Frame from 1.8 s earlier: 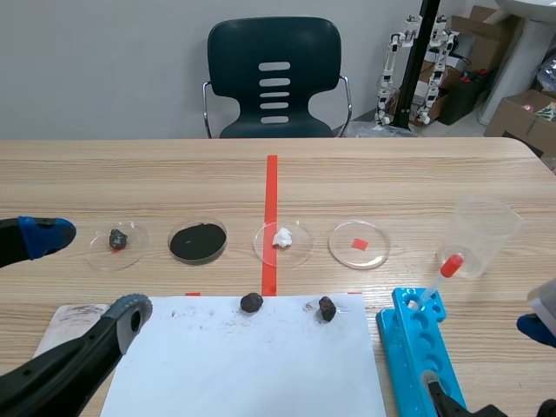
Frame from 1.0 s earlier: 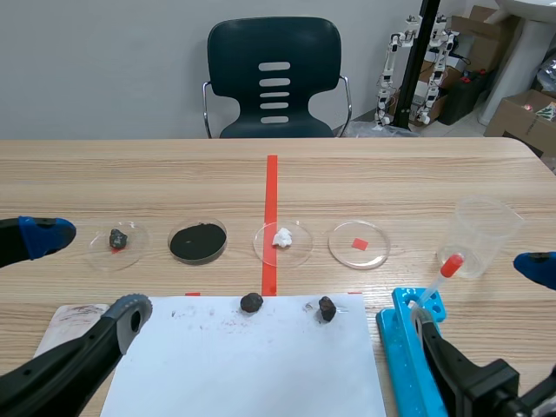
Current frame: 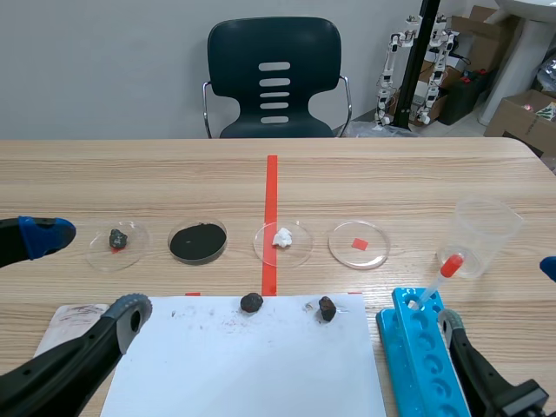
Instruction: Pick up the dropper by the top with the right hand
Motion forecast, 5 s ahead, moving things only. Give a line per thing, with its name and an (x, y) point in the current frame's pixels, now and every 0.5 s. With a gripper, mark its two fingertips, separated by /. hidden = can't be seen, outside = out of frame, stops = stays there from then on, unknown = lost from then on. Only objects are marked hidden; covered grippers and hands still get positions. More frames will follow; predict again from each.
right gripper: (542, 265)/(447, 314) (517, 260)/(431, 306) (492, 255)/(416, 299) (467, 249)/(400, 291) (466, 238)/(400, 286) (461, 245)/(408, 284) (463, 259)/(417, 294) (464, 255)/(418, 288) (460, 259)/(425, 281) (456, 264)/(431, 277) (454, 266)/(434, 275)

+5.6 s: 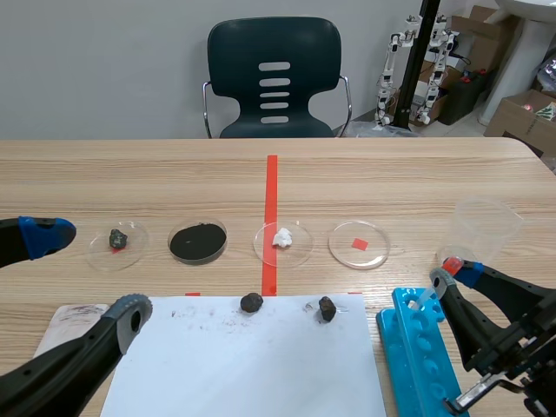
clear plastic dropper with red bulb: (433, 288) (434, 287) (434, 287) (434, 287) (434, 287) (434, 287) (434, 283) (434, 263) (434, 243) (431, 243) (427, 248)
right gripper: (451, 268)/(438, 273) (455, 264)/(438, 273) (454, 267)/(437, 274) (453, 268)/(437, 275) (453, 268)/(437, 275) (453, 267)/(439, 273) (452, 262)/(438, 268) (450, 237)/(435, 244) (447, 213)/(432, 219) (445, 211)/(427, 219) (444, 215)/(423, 225)

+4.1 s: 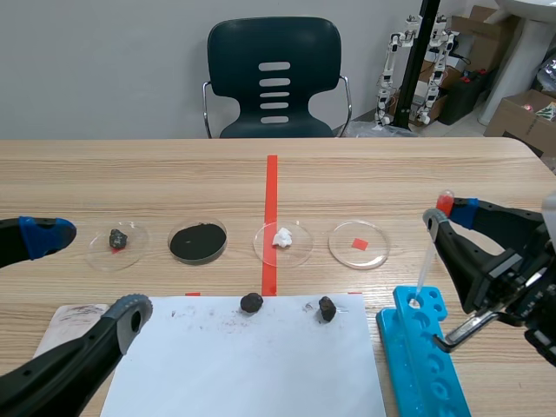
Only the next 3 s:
clear plastic dropper with red bulb: (434, 239) (430, 244) (427, 249) (449, 238) stops
right gripper: (447, 208)/(431, 215) (445, 212)/(427, 220) (444, 216)/(422, 226) (471, 203)/(447, 212) stops

